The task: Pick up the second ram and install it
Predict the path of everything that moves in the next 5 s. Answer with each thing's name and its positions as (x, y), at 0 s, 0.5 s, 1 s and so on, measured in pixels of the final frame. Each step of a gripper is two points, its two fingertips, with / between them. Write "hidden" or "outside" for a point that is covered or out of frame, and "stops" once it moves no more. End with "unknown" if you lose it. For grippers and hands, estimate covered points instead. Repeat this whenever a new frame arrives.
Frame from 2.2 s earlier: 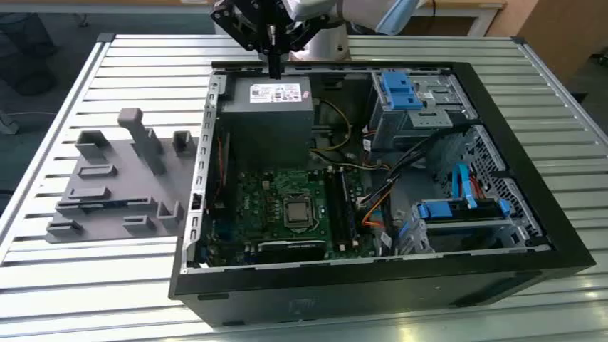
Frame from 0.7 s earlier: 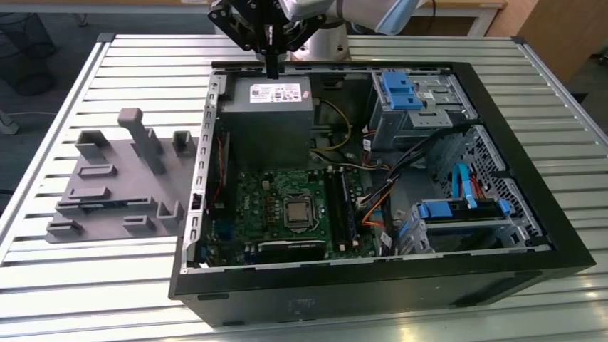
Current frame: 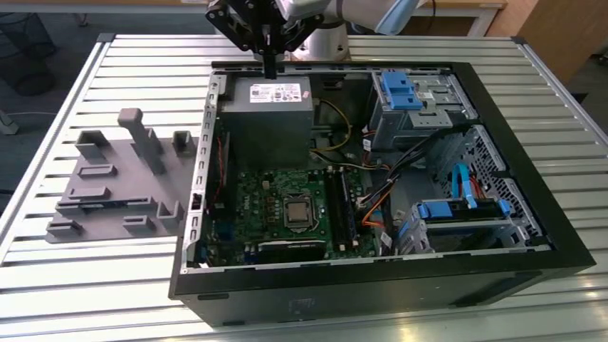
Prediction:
gripper: (272, 79)/(272, 79) (271, 79)/(271, 79) (270, 79)/(269, 79) (268, 79)/(268, 79) (267, 79)/(266, 79) (266, 79)/(265, 79) (263, 79)/(263, 79) (261, 79)/(261, 79) stops

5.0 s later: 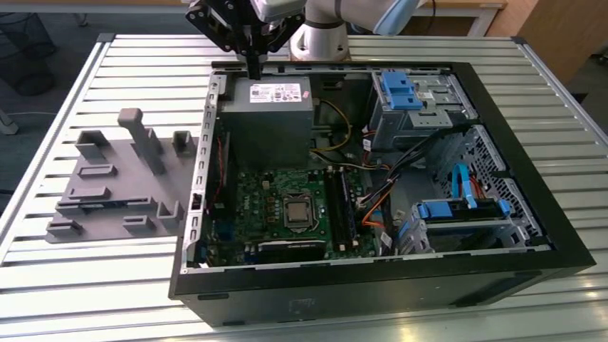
gripper: (257, 80)/(256, 80) (256, 80)/(255, 80) (254, 80)/(253, 80) (252, 80)/(252, 80) (251, 80)/(250, 80) (249, 80)/(249, 80) (248, 80)/(248, 80) (247, 80)/(246, 80) stops

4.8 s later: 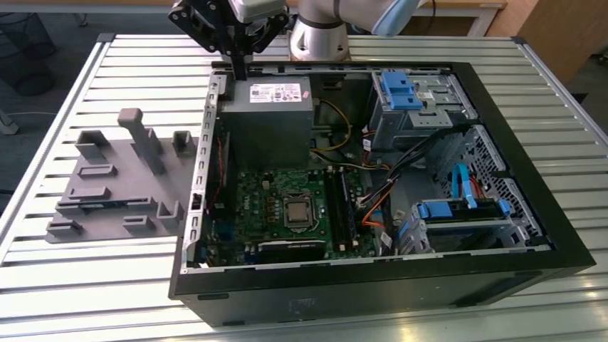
gripper: (243, 80)/(243, 80) (242, 80)/(242, 80) (241, 80)/(241, 80) (240, 80)/(240, 80) (239, 80)/(239, 80) (238, 80)/(238, 80) (237, 80)/(236, 80) (236, 80)/(235, 80) stops

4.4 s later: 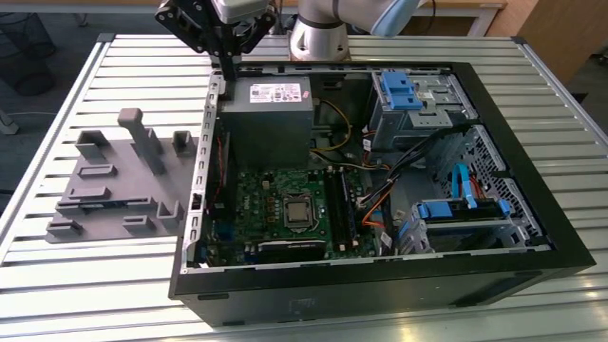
gripper: (233, 81)/(232, 81) (231, 81)/(231, 81) (230, 81)/(229, 81) (228, 81)/(227, 81) (226, 81)/(226, 81) (225, 81)/(224, 81) (223, 81)/(222, 81) (221, 81)/(221, 81) (220, 81)/(219, 81) stops

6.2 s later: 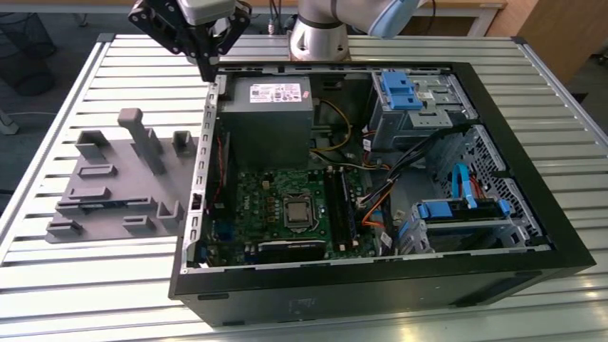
gripper: (212, 82)/(212, 82) (211, 82)/(210, 82) (209, 82)/(209, 82) (208, 82)/(207, 82) (207, 82)/(206, 82) (205, 82)/(205, 82) (204, 82)/(203, 82) (202, 82)/(201, 82) (200, 82)/(199, 82) stops

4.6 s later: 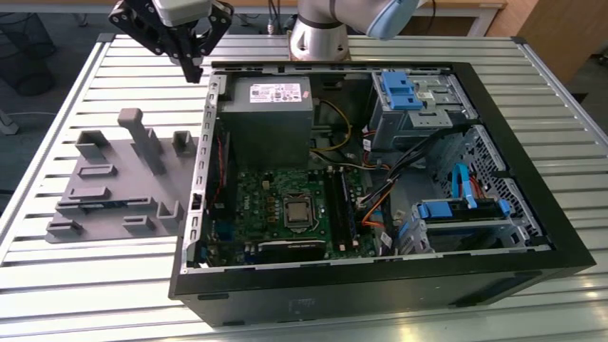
gripper: (197, 82)/(197, 82) (195, 82)/(194, 82) (193, 83)/(193, 83) (191, 83)/(191, 83) (189, 83)/(189, 83) (188, 83)/(188, 83) (187, 83)/(186, 83) stops

